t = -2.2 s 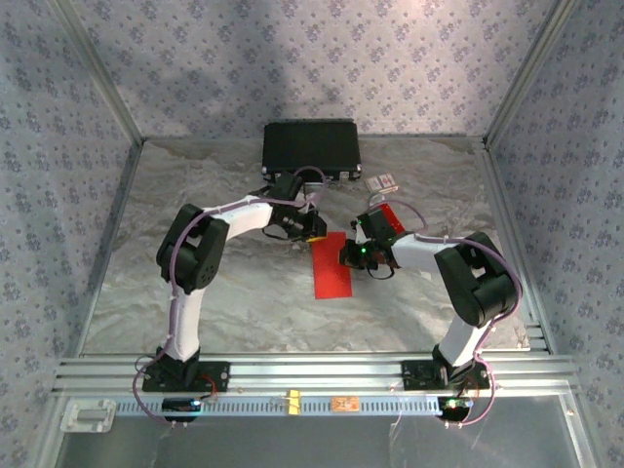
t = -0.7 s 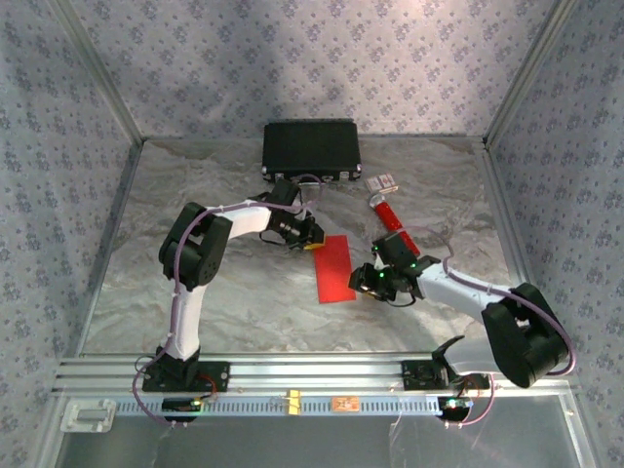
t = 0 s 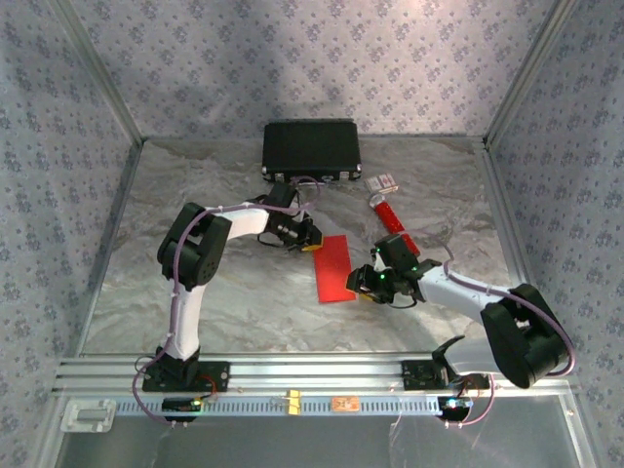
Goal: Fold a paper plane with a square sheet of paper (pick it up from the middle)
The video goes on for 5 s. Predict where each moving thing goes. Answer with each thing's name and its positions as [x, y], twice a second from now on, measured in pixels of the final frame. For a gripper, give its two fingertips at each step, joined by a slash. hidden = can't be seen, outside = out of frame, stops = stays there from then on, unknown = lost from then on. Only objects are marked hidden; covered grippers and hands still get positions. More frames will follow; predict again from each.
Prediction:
robot's left gripper: [320, 247]/[322, 246] [319, 247]/[322, 246] [319, 247]/[322, 246] [320, 247]/[322, 246] [320, 247]/[322, 246] [316, 245]/[325, 242] [301, 237]/[312, 234] [292, 250]/[302, 247] [307, 269]/[320, 276] [326, 290]/[340, 307] [326, 285]/[339, 307]
robot's right gripper: [348, 287]/[359, 293] [346, 292]/[358, 298] [343, 288]/[354, 295] [338, 276]/[348, 283] [337, 269]/[344, 274] [340, 270]/[341, 270] [332, 264]/[335, 267] [333, 261]/[337, 264] stops

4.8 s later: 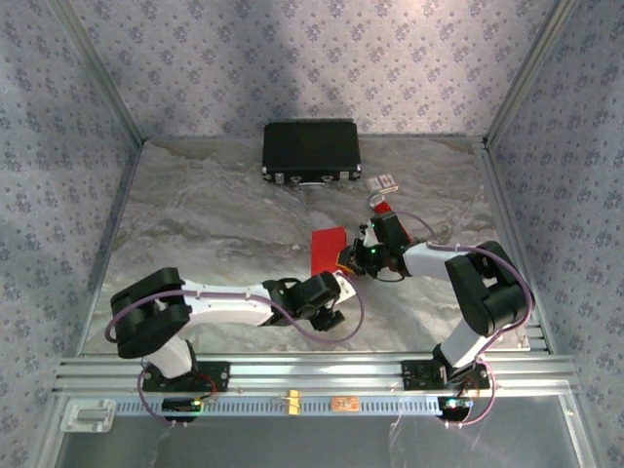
robot's left gripper: [326, 291]/[339, 313] [327, 282]/[339, 300] [330, 282]/[338, 296] [332, 286]/[335, 292] [333, 286]/[336, 291] [336, 289]/[336, 289] [329, 275]/[329, 275] [331, 280]/[331, 280] [327, 277]/[329, 278] stops
robot's right gripper: [337, 262]/[339, 264] [337, 263]/[339, 264] [337, 263]/[339, 264] [337, 262]/[339, 264] [337, 262]/[339, 264] [337, 262]/[340, 264] [350, 254]/[361, 261] [339, 271]/[342, 273] stops

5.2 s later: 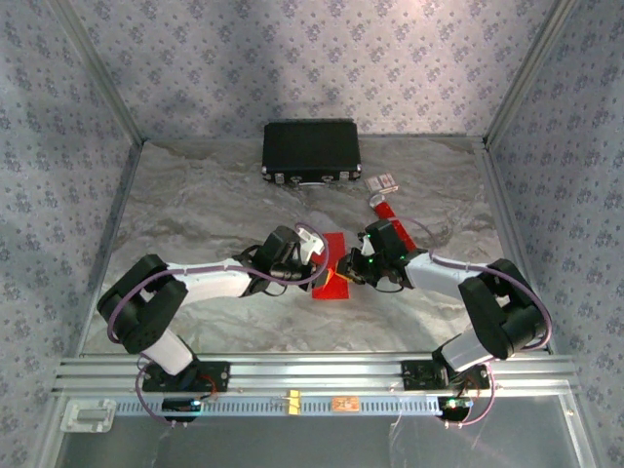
robot's right gripper: [336, 271]/[339, 273] [338, 275]/[340, 277] [342, 285]/[343, 285] [344, 284]/[346, 285] [339, 284]/[341, 284] [343, 284]/[344, 285] stops

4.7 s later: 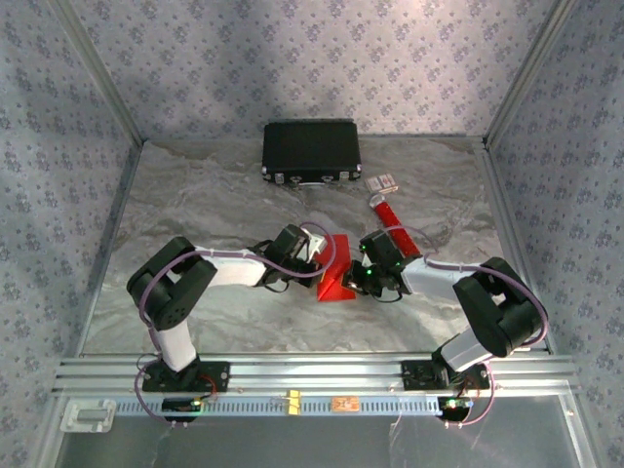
robot's right gripper: [344, 284]/[346, 285] [344, 284]/[346, 285] [344, 284]/[346, 285] [344, 284]/[346, 285] [344, 284]/[346, 285] [344, 284]/[346, 285] [344, 284]/[346, 285] [344, 284]/[346, 285] [344, 284]/[346, 285] [344, 282]/[346, 284] [330, 263]/[330, 264]

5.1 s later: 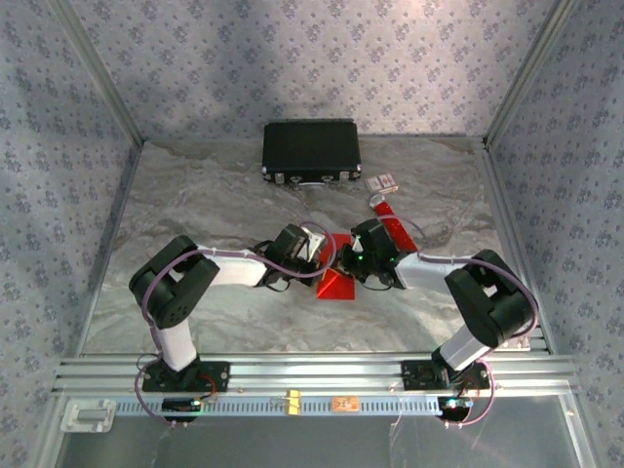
robot's left gripper: [323, 272]/[323, 272] [323, 273]/[323, 273] [323, 273]/[323, 273] [323, 274]/[323, 274] [323, 275]/[323, 275] [323, 275]/[323, 275] [323, 275]/[323, 275] [323, 275]/[324, 275] [315, 259]/[320, 259] [331, 280]/[331, 280] [331, 288]/[332, 288]
robot's right gripper: [328, 265]/[329, 265] [333, 276]/[333, 276] [336, 269]/[336, 269] [343, 268]/[343, 268] [349, 262]/[349, 262] [351, 261]/[351, 261] [333, 271]/[333, 271] [335, 278]/[335, 278] stops

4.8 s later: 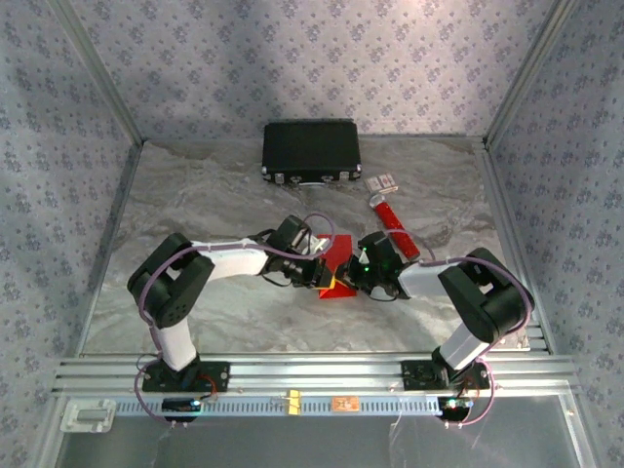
robot's left gripper: [333, 286]/[333, 286] [330, 290]/[331, 290] [325, 297]/[325, 297] [321, 299]/[322, 299] [330, 289]/[331, 288] [323, 293]/[324, 293] stops
robot's right gripper: [336, 276]/[336, 277] [336, 276]/[336, 277] [336, 276]/[336, 277] [336, 276]/[336, 276] [336, 276]/[336, 276] [336, 276]/[336, 276] [331, 278]/[331, 278] [332, 279]/[332, 279] [348, 264]/[348, 264] [351, 255]/[351, 255] [342, 272]/[342, 272]

